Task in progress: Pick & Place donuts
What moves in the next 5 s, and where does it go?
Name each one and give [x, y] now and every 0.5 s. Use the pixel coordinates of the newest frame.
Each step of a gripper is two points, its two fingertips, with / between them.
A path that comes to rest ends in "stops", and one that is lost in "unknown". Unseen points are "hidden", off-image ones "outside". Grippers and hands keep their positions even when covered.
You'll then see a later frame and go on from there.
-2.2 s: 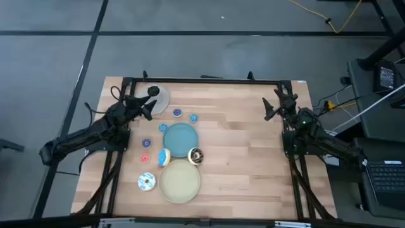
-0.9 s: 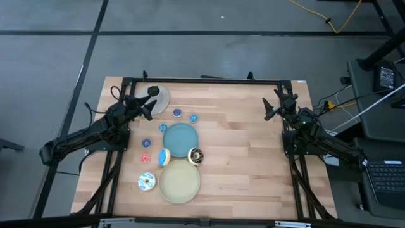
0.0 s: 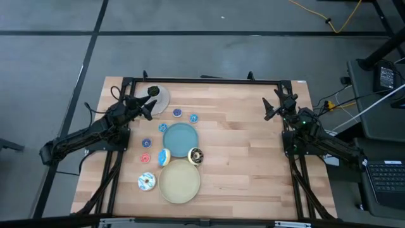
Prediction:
left gripper: [157, 100]/[151, 96] [157, 100]/[151, 96] [157, 100]/[151, 96] [157, 100]/[151, 96] [156, 99]/[150, 95] [150, 92]/[143, 87] [145, 83]/[138, 77] [151, 80]/[147, 72] [163, 81]/[162, 70] [177, 81]/[175, 69] [182, 90]/[182, 79]

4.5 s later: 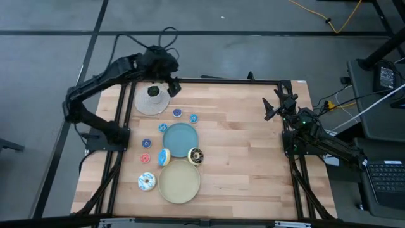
left gripper: [177, 81]/[175, 69] [182, 90]/[182, 79] [188, 99]/[188, 89] [192, 108]/[194, 98] [193, 114]/[194, 104] [193, 119]/[194, 109] stops

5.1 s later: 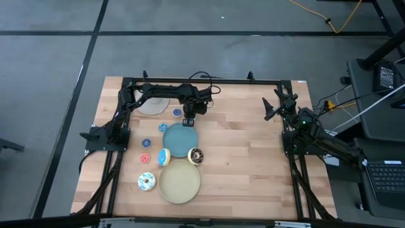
small light blue sprinkled donut: hidden hidden hidden hidden [179, 104] [168, 109] [160, 118] [158, 129] [157, 135] [161, 132] [153, 136]
left gripper: [191, 118]/[193, 112] [190, 115]/[192, 109] [189, 112]/[190, 106] [184, 108]/[186, 102] [178, 105]/[179, 99] [166, 109]/[167, 104] [157, 118]/[159, 113] [156, 129]/[158, 125] [153, 134]/[157, 130] [157, 132]/[159, 129] [150, 136]/[153, 133]

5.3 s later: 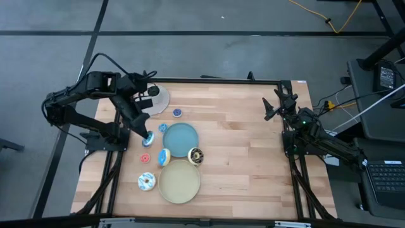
small light blue sprinkled donut: [148, 138] [153, 129] hidden hidden [162, 153] hidden hidden hidden hidden hidden hidden
left gripper: [146, 138]/[149, 135] [154, 129]/[153, 125] [162, 127]/[162, 122] [161, 138]/[163, 133] [161, 149]/[163, 144] [163, 160]/[166, 155] [167, 169]/[171, 164] [172, 179]/[175, 174] [173, 187]/[177, 183] [175, 191]/[179, 187] [176, 194]/[180, 190]

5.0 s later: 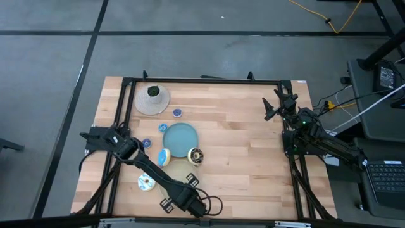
left gripper: [176, 194]/[180, 190] [176, 194]/[180, 190] [174, 196]/[182, 188] [174, 193]/[181, 185] [174, 184]/[179, 174] [169, 172]/[174, 162] [165, 160]/[168, 149] [157, 144]/[162, 134] [149, 127]/[155, 119] [142, 111]/[149, 104] [134, 101]/[143, 97]

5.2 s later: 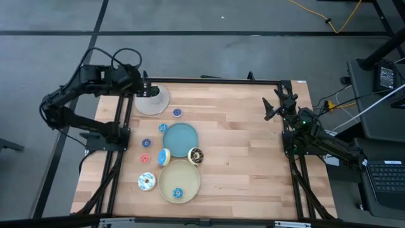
left gripper: [131, 98]/[140, 94] [131, 92]/[140, 89] [134, 94]/[142, 91] [138, 103]/[145, 97] [142, 112]/[147, 104] [145, 120]/[148, 111] [144, 127]/[147, 117] [144, 134]/[146, 123] [145, 138]/[147, 128] [146, 142]/[148, 132] [146, 145]/[149, 136]

